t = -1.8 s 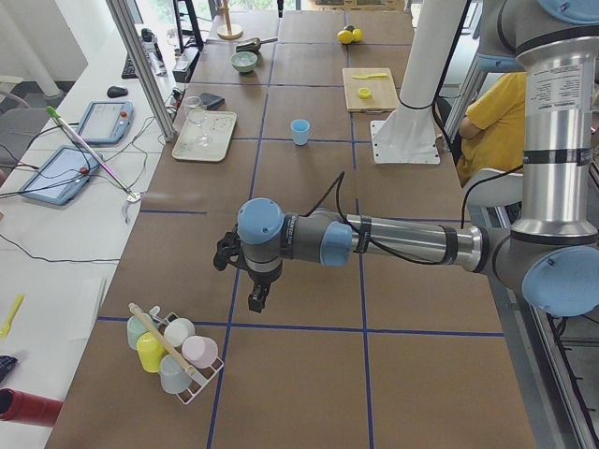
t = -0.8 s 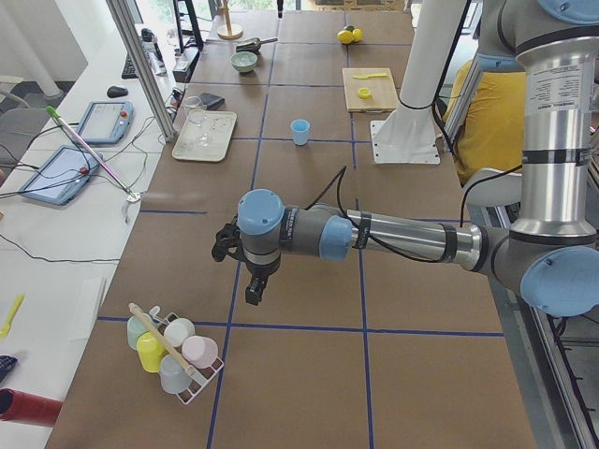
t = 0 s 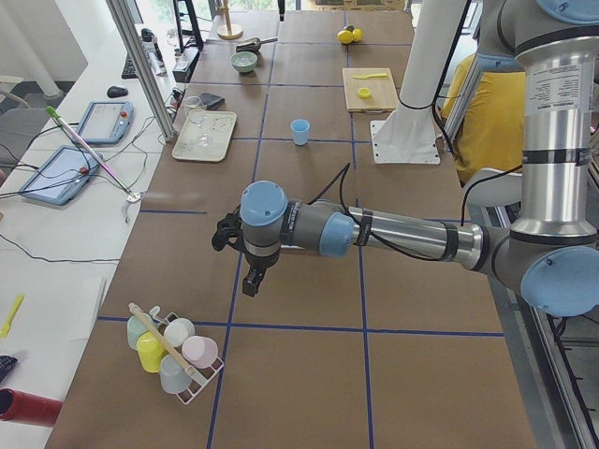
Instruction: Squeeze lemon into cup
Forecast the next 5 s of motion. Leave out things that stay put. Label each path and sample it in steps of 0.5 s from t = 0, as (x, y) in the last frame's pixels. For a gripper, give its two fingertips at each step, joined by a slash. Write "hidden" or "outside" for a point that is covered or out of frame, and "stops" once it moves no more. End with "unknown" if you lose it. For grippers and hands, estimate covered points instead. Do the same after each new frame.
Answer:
robot's right gripper: (285, 27)/(283, 21) (301, 48)/(298, 43) (328, 78)/(324, 71) (351, 92)/(349, 84) (362, 98)/(361, 88) (367, 100)/(365, 90) (368, 101)/(366, 91) stops

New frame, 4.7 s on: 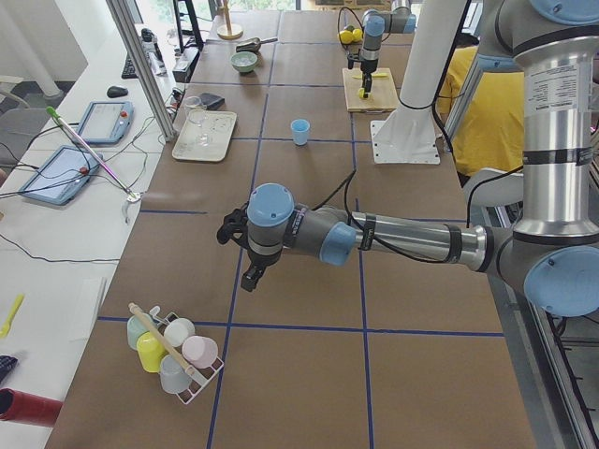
yellow lemon piece: (364, 92) (363, 91) (361, 90) (359, 89) (343, 93) (327, 96) (313, 103) (302, 113) (300, 121) (305, 129) hidden
robot's right gripper: (365, 101)/(363, 94) (362, 100)/(361, 93) (360, 99)/(359, 92) (357, 97)/(357, 91) (345, 99)/(345, 94) (326, 106)/(328, 100) (308, 113)/(311, 107) (296, 123)/(300, 116) (295, 126)/(299, 119) (294, 128)/(299, 121) (292, 123)/(298, 115)

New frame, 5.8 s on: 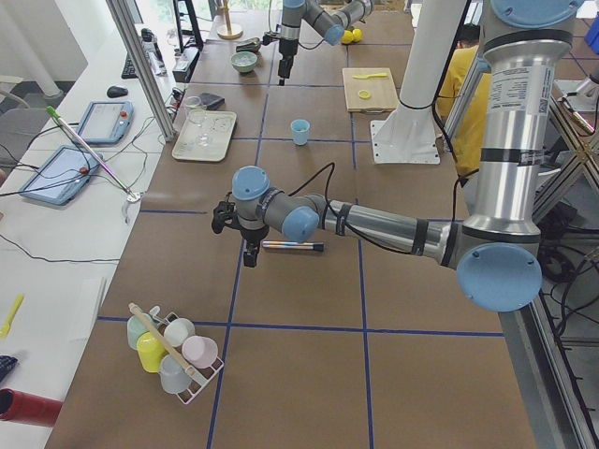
metal muddler with black tip: (293, 246) (293, 246) (293, 241) (292, 228) (291, 215) (287, 172) (283, 109) (283, 94) (285, 98) (289, 105) (293, 111)
robot's left gripper: (256, 256)/(262, 232) (268, 251)/(273, 230) (274, 254)/(278, 236) (276, 249)/(277, 242) (272, 209)/(274, 202) (254, 132)/(258, 127) (264, 85)/(269, 81) (276, 82)/(281, 77) (276, 86)/(281, 82) (280, 94)/(284, 91) (284, 100)/(288, 96)
robot's right gripper: (281, 80)/(284, 73) (280, 72)/(282, 64) (281, 72)/(282, 63) (281, 72)/(282, 63) (281, 70)/(282, 63) (279, 67)/(280, 59) (275, 62)/(278, 54) stops

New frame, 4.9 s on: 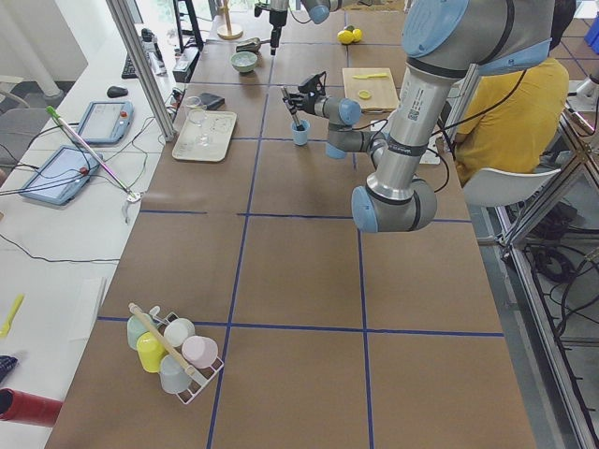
metal muddler with black tip: (293, 111) (293, 109) (293, 107) (291, 100) (282, 92) (269, 130) (255, 168) (258, 196) (269, 220) (279, 243) (284, 249)
robot's left gripper: (283, 99)/(288, 96) (284, 102)/(288, 99) (284, 103)/(288, 100) (284, 87)/(289, 83) (270, 76)/(275, 73) (253, 102)/(258, 100) (235, 148)/(241, 145) (245, 196)/(250, 191) (259, 238)/(263, 232) (264, 255)/(266, 248) (269, 255)/(270, 248)

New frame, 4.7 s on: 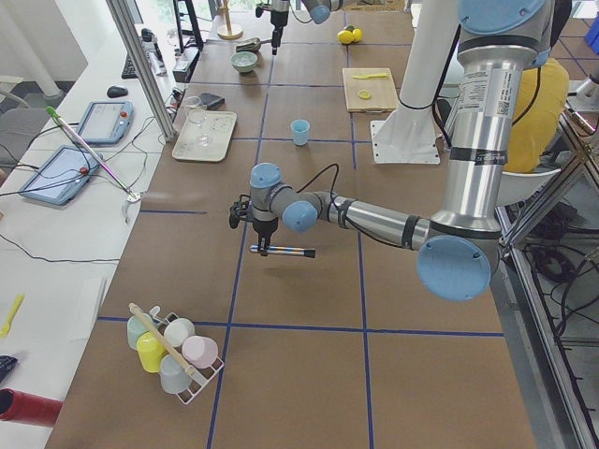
robot's left gripper: (264, 255)/(266, 249) (268, 254)/(270, 247) (270, 252)/(272, 246) (273, 253)/(274, 247) (272, 255)/(275, 241) (260, 241)/(267, 220) (245, 264)/(258, 239) (235, 323)/(252, 293) (245, 337)/(257, 303) (249, 325)/(260, 292) (248, 320)/(260, 287)
robot's right gripper: (275, 59)/(279, 52) (275, 59)/(279, 52) (275, 60)/(279, 52) (275, 60)/(279, 52) (275, 60)/(279, 52) (278, 59)/(280, 51) (279, 49)/(280, 41) (277, 28)/(276, 21) (279, 20)/(278, 14) stops

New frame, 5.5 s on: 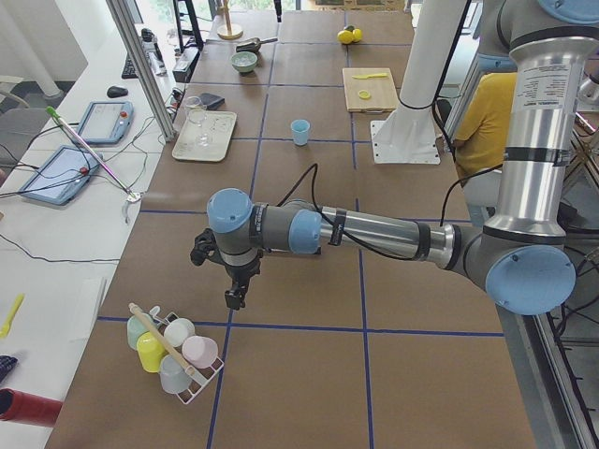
robot's left gripper: (243, 307)/(257, 276) (236, 299)/(251, 269) (237, 301)/(252, 271) (238, 303)/(252, 273) (240, 300)/(254, 271) (244, 300)/(259, 270) (263, 306)/(276, 275) (275, 317)/(285, 283) (279, 325)/(289, 290) (279, 333)/(288, 297) (279, 337)/(288, 301)
robot's right gripper: (281, 27)/(279, 19) (281, 27)/(280, 19) (282, 27)/(280, 20) (283, 27)/(281, 20) (283, 26)/(282, 19) (288, 27)/(287, 20) (290, 25)/(289, 17) (298, 20)/(296, 13) (297, 17)/(295, 9) (292, 15)/(291, 7) (297, 12)/(296, 4)

